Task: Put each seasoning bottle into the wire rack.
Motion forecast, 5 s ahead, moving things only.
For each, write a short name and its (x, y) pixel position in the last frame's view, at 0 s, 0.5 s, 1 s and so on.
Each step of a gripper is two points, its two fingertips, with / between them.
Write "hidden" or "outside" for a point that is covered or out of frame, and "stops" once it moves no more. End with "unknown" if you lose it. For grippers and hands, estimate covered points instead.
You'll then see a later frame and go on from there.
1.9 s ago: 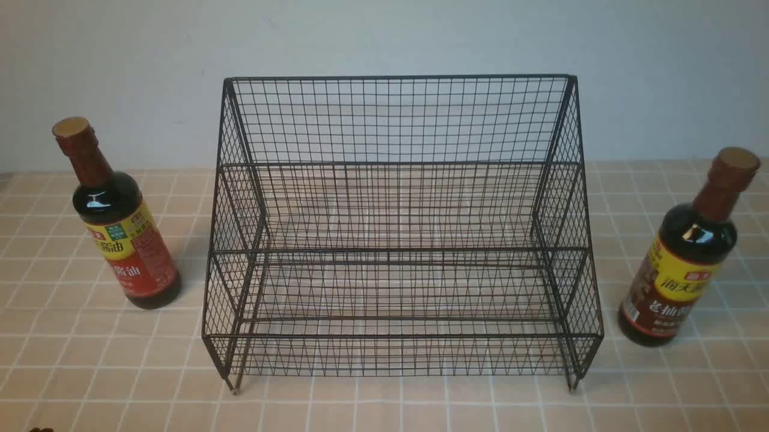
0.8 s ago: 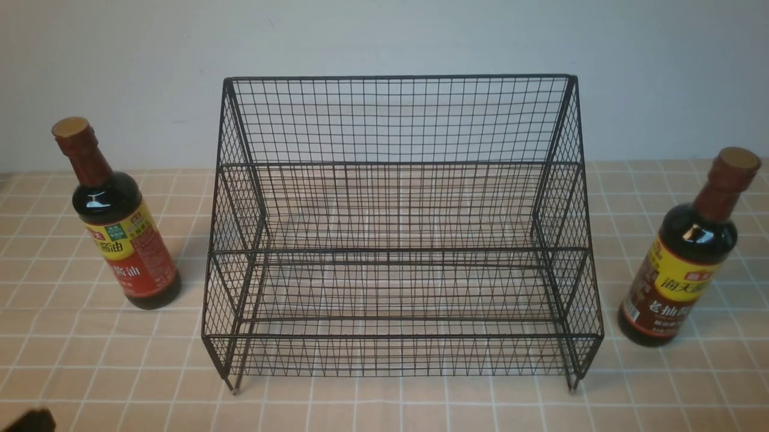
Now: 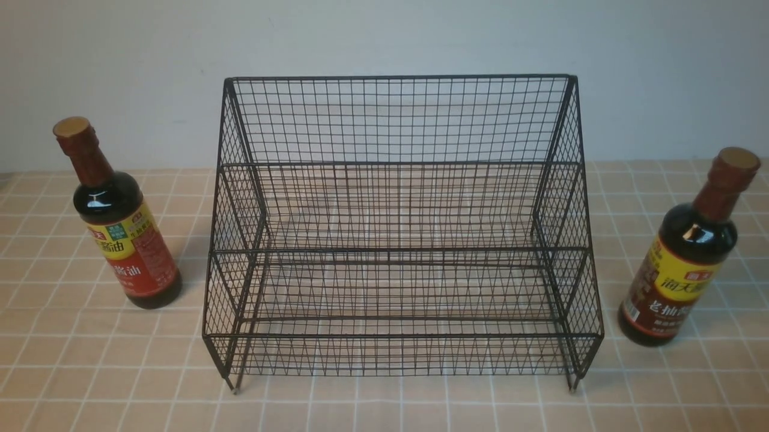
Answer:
soy sauce bottle with red label: (121, 224) (121, 224) (121, 224) (121, 224) (117, 217) (105, 200) (92, 155) (115, 40) (280, 89) (287, 161) (290, 198)
robot's left gripper: outside (100, 281)/(100, 281) outside (27, 105)/(84, 105) (63, 148)/(120, 150) (86, 158)/(112, 159) (50, 72)/(82, 76) outside outside (285, 65)/(308, 72) (291, 133)/(311, 142)

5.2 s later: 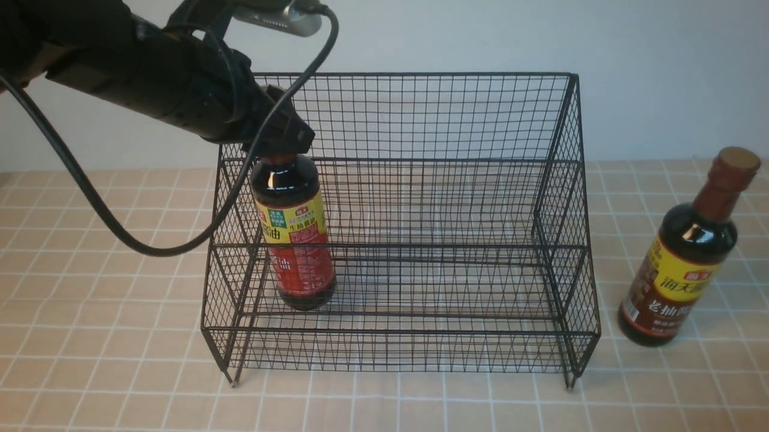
robot's left gripper: (291, 135)/(311, 143) (261, 67)/(294, 81) (32, 6)/(32, 6) outside outside (21, 431)/(21, 431) outside stops

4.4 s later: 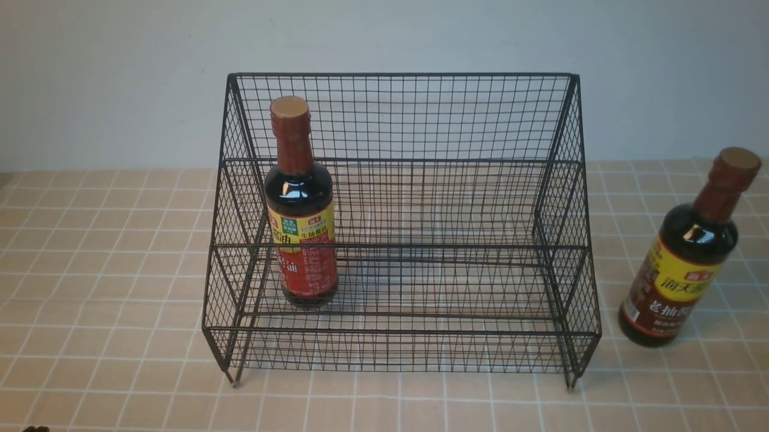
soy sauce bottle with brown label: (684, 257) (684, 257) (684, 257) (684, 257) (681, 257) (753, 182) (716, 67) (617, 99) (565, 147) (532, 182) (527, 197)
robot's right gripper: outside outside (764, 95)/outside (688, 181)/(747, 185) (688, 197)/(719, 194) outside outside outside (510, 55)/(539, 48) (507, 106)/(535, 101) (506, 121)/(536, 116)

